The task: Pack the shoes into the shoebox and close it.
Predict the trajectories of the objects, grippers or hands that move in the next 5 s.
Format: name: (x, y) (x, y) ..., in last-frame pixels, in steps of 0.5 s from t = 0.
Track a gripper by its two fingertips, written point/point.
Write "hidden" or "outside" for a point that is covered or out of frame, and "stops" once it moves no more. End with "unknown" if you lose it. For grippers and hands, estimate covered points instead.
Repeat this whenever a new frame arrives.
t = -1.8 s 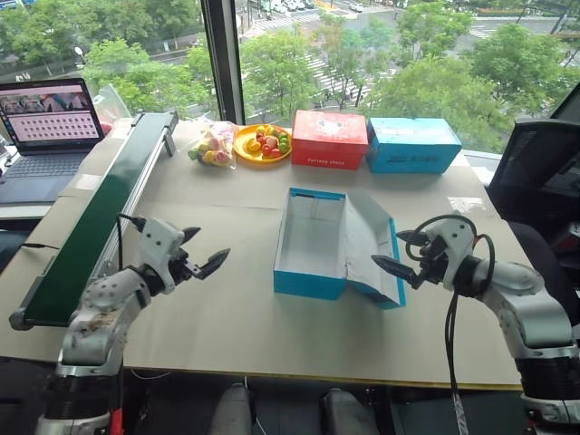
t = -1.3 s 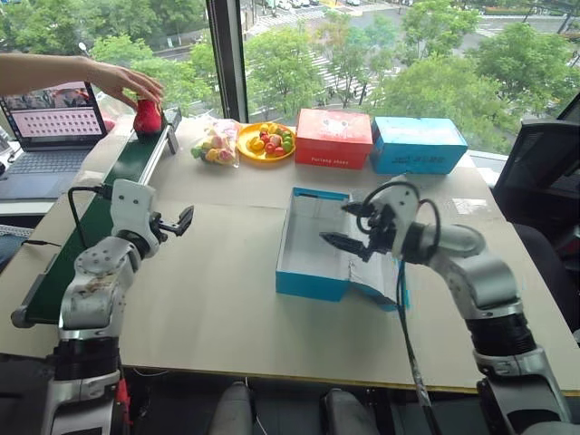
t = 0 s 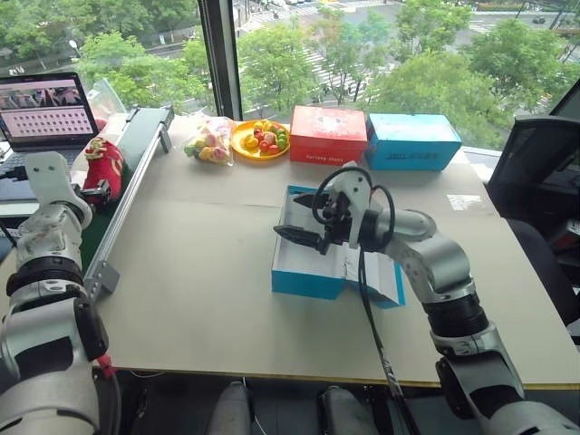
red sneaker: (103, 169) (123, 159) (153, 135) (240, 130) (304, 137) (311, 137) (309, 130) (293, 222) (317, 236) (320, 236) (323, 236)
left gripper: (60, 178)/(106, 181) (89, 164)/(125, 168) (132, 139)/(156, 143) (225, 137)/(240, 140) (290, 145)/(302, 148) (293, 146)/(309, 148) (277, 142)/(301, 147) (217, 179)/(245, 204) (225, 183)/(255, 208) (163, 190)/(201, 206) (101, 197)/(147, 204)
right gripper: (293, 199)/(273, 227) (298, 191)/(278, 213) (304, 182)/(281, 196) (311, 157)/(296, 163) (317, 135)/(307, 138) (320, 131)/(311, 134) (323, 130)/(314, 133) (306, 211)/(300, 219) (325, 205)/(324, 236) (309, 200)/(299, 228) (294, 195)/(275, 221)

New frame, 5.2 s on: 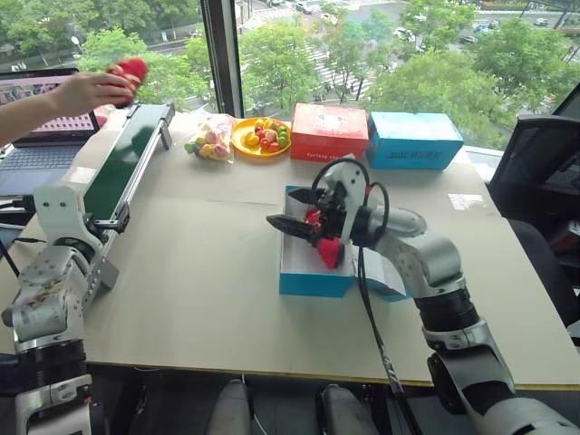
red sneaker: (124, 82) (130, 123) (118, 145) (100, 172) (91, 198) (150, 162) (277, 119) (323, 111) (314, 133) (324, 132) (304, 137)
left gripper: (76, 199)/(126, 203) (63, 202)/(112, 205) (45, 201)/(94, 204) (45, 205)/(93, 208) (60, 214)/(101, 220) (133, 178)/(161, 184) (258, 140)/(282, 148) (300, 134)/(324, 146) (294, 152)/(316, 163) (305, 150)/(328, 162) (279, 154)/(310, 175)
right gripper: (287, 193)/(266, 217) (285, 198)/(263, 224) (279, 201)/(257, 227) (284, 201)/(262, 228) (289, 202)/(267, 229) (300, 187)/(276, 199) (317, 150)/(304, 153) (330, 135)/(320, 140) (335, 152)/(323, 155) (344, 114)/(334, 119) (324, 125)/(314, 131)

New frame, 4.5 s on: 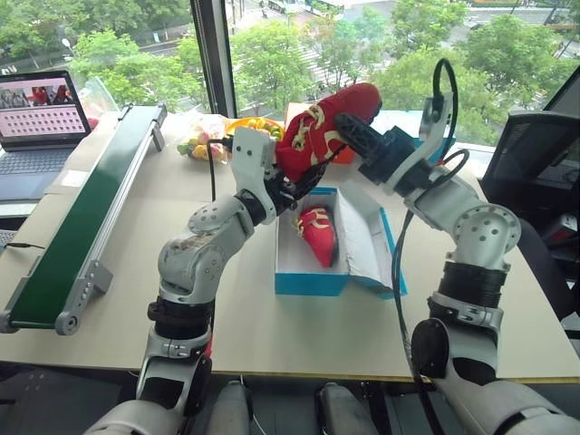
red sneaker: (316, 234) (316, 234) (316, 234) (316, 234) (316, 234) (318, 236) (319, 246) stops
red sneaker: (324, 132) (304, 137) (289, 144) (324, 148) (316, 219) (306, 225) (301, 253) (300, 252) (300, 252) (297, 254) (296, 256)
left gripper: (305, 150)/(328, 162) (279, 154)/(310, 175) (240, 166)/(276, 193) (208, 187)/(237, 209) (208, 205)/(234, 231) (200, 215)/(228, 238) (200, 214)/(229, 239) (205, 211)/(232, 238) (218, 209)/(240, 242) stops
right gripper: (344, 114)/(334, 119) (324, 125)/(314, 131) (310, 134)/(299, 139) (343, 135)/(333, 140) (328, 201)/(321, 208) (314, 204)/(305, 210) (310, 223)/(299, 232) (313, 175)/(291, 193) (304, 217)/(298, 225) (295, 219)/(287, 226) (290, 227)/(284, 233)

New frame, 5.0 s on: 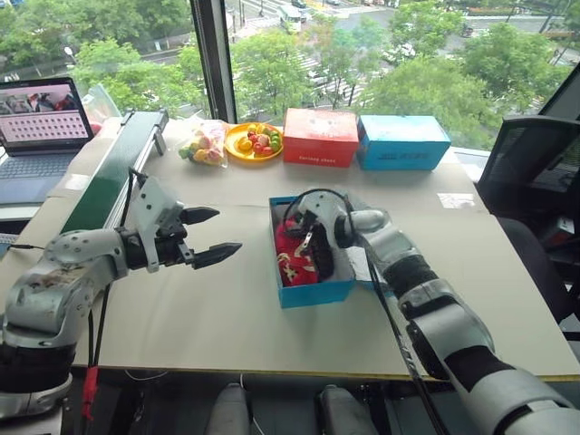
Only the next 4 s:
blue shoebox with hinged lid: (335, 249) (335, 249) (335, 249) (344, 234) (316, 236) (314, 246) (315, 248) stops
left gripper: (220, 212)/(242, 245) (253, 216)/(266, 249) (263, 214)/(272, 248) (256, 211)/(265, 245) (247, 210)/(257, 245) (241, 217)/(256, 249) (228, 224)/(251, 252) (220, 225)/(247, 248) (212, 227)/(243, 244)
right gripper: (290, 227)/(284, 233) (379, 285)/(372, 292) (374, 319)/(368, 322) (403, 256)/(396, 258) (357, 224)/(348, 226) (295, 180)/(287, 184) (278, 214)/(272, 218) (337, 230)/(329, 232) (395, 245)/(386, 245)

